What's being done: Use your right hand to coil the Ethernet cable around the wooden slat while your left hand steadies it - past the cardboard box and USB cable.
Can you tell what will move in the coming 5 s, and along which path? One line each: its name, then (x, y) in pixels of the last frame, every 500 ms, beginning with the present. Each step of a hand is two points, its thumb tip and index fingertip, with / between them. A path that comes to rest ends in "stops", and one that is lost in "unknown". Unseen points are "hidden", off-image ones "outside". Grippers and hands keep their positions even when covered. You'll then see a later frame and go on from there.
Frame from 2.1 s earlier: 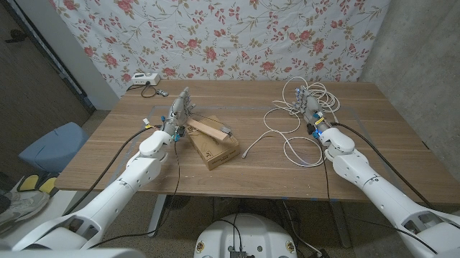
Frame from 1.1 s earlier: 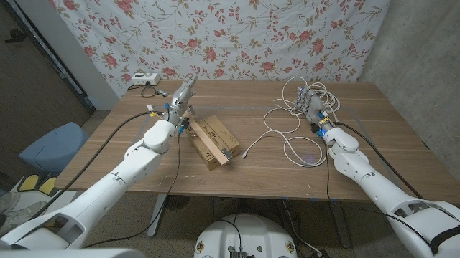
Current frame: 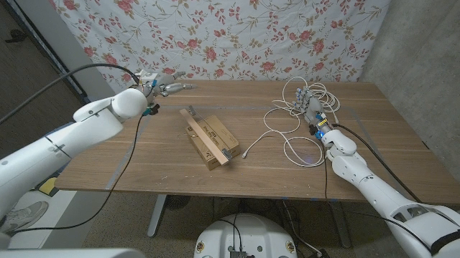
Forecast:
brown cardboard box: (213, 143) (213, 143) (213, 143) (213, 143) (213, 143) (213, 143) (213, 143) (213, 143) (213, 143) (217, 148) (223, 155)
left robot hand: (195, 87)/(185, 73) (191, 100)/(187, 73) (180, 104)/(183, 79) (173, 110)/(182, 85) (174, 117)/(188, 91) (175, 123)/(194, 96) (176, 126)/(196, 100) (179, 129)/(200, 106) (185, 132)/(204, 116) (189, 133)/(204, 121) (191, 128)/(206, 120)

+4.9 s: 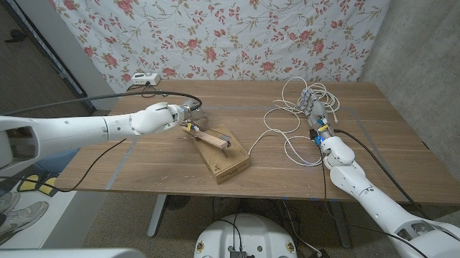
left robot hand: (190, 131)/(206, 122) (197, 117)/(208, 115) (209, 111)/(211, 91) (207, 119)/(220, 93) (207, 116)/(227, 91) (206, 117)/(230, 93) (202, 117)/(231, 96) (195, 118)/(228, 106) (188, 116)/(224, 113) (190, 120)/(225, 118) (199, 121)/(224, 125)
right robot hand: (297, 108)/(304, 91) (297, 108)/(304, 91) (297, 108)/(304, 91) (298, 108)/(306, 93) (300, 109)/(308, 94) (302, 109)/(310, 95) (304, 110)/(313, 96) (307, 112)/(315, 98) (311, 115)/(319, 101) stops

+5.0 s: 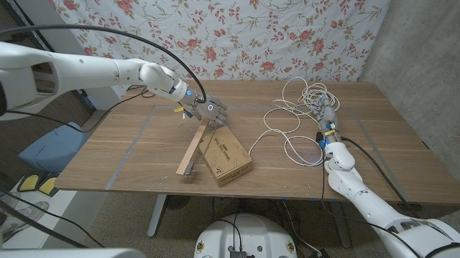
wooden slat hanger with metal clips: (198, 140) (198, 140) (207, 142) (221, 142) (227, 141) (239, 128) (246, 104) (244, 90) (240, 86) (236, 83) (232, 80)
brown cardboard box: (225, 156) (225, 156) (224, 156) (233, 165) stops
left robot hand: (199, 121)/(224, 125) (203, 123)/(222, 125) (206, 123)/(222, 127) (211, 133)/(229, 131) (214, 135)/(229, 133) (223, 125)/(233, 120) (231, 107)/(236, 100) (234, 99)/(235, 91) (233, 96)/(231, 91) (229, 93)/(226, 92) (226, 90)/(221, 93)
right robot hand: (313, 113)/(321, 98) (313, 111)/(321, 97) (312, 110)/(321, 95) (313, 108)/(323, 93) (314, 108)/(323, 93) (313, 107)/(321, 92) (312, 105)/(319, 90) (310, 104)/(317, 90) (306, 105)/(312, 93) (297, 107)/(301, 98) (289, 110)/(290, 104)

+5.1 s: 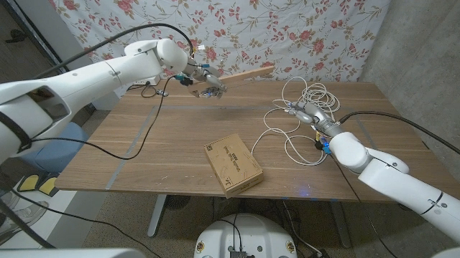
wooden slat hanger with metal clips: (231, 80) (230, 80) (230, 80) (230, 80) (230, 80) (230, 80) (231, 81) (232, 82) (236, 82) (242, 81) (248, 80)
white Ethernet cable: (299, 119) (299, 119) (299, 119) (299, 119) (299, 119) (300, 119) (302, 118) (301, 117) (301, 113) (299, 110) (298, 105)
left robot hand: (225, 90)/(220, 93) (224, 91)/(218, 95) (223, 90)/(217, 94) (223, 90)/(217, 94) (223, 90)/(217, 94) (224, 90)/(218, 94) (225, 90)/(219, 94) (226, 90)/(221, 95) (230, 90)/(225, 95) (235, 89)/(230, 93) (242, 89)/(237, 94)
right robot hand: (287, 110)/(287, 105) (275, 123)/(279, 115) (274, 130)/(279, 120) (276, 133)/(283, 126) (280, 136)/(284, 130) (282, 135)/(285, 130) (282, 133)/(284, 128) (281, 125)/(283, 122) (283, 108)/(283, 103) (283, 91)/(279, 86) (284, 74)/(278, 69)

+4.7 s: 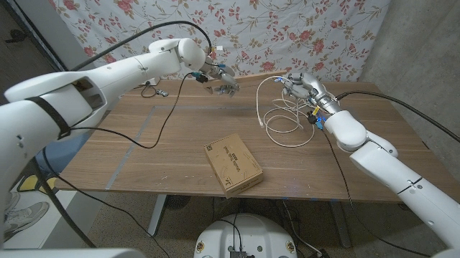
wooden slat hanger with metal clips: (244, 80) (251, 80) (258, 80) (263, 85) (268, 89) (274, 91) (275, 91) (270, 91) (262, 84) (257, 70) (256, 53)
white Ethernet cable: (298, 108) (298, 103) (298, 99) (297, 96) (297, 92) stops
left robot hand: (238, 89)/(232, 93) (245, 89)/(240, 94) (251, 90)/(246, 95) (254, 94)/(250, 100) (257, 97)/(253, 104) (263, 100)/(258, 106) (264, 100)/(259, 107) (257, 100)/(252, 108) (248, 95)/(245, 104) (243, 85)/(243, 95) (245, 72)/(246, 82)
right robot hand: (282, 84)/(277, 80) (285, 68)/(279, 62) (287, 52)/(281, 44) (289, 38)/(283, 30) (290, 24)/(285, 16) (281, 17)/(276, 8) (272, 16)/(267, 7) (274, 22)/(268, 15) (285, 32)/(279, 26) (295, 46)/(290, 40) (297, 56)/(293, 50)

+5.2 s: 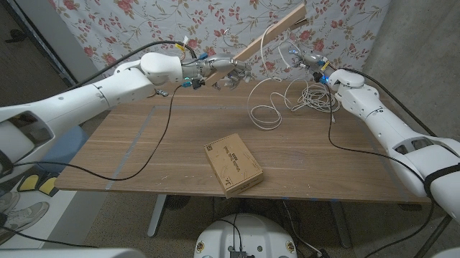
wooden slat hanger with metal clips: (256, 47) (259, 55) (257, 55) (253, 54) (254, 60) (256, 65) (256, 62) (257, 66) (262, 70) (267, 73) (273, 75)
white Ethernet cable: (293, 90) (293, 92) (293, 94) (293, 95) (294, 96) (298, 97) (305, 95) (307, 93) (305, 90) (302, 86) (298, 84)
left robot hand: (247, 67)/(248, 77) (247, 70)/(247, 80) (247, 66)/(245, 78) (246, 64)/(243, 75) (248, 70)/(245, 79) (250, 73)/(246, 83) (251, 71)/(247, 80) (253, 74)/(249, 83) (257, 77)/(253, 87) (262, 78)/(257, 88) (268, 81)/(262, 91)
right robot hand: (296, 59)/(292, 52) (297, 72)/(293, 64) (295, 90)/(293, 82) (299, 104)/(299, 96) (312, 109)/(316, 100) (336, 103)/(340, 94) (357, 97)/(363, 87) (369, 85)/(374, 73) (361, 59)/(365, 46) (344, 33)/(345, 19) (325, 17)/(323, 3)

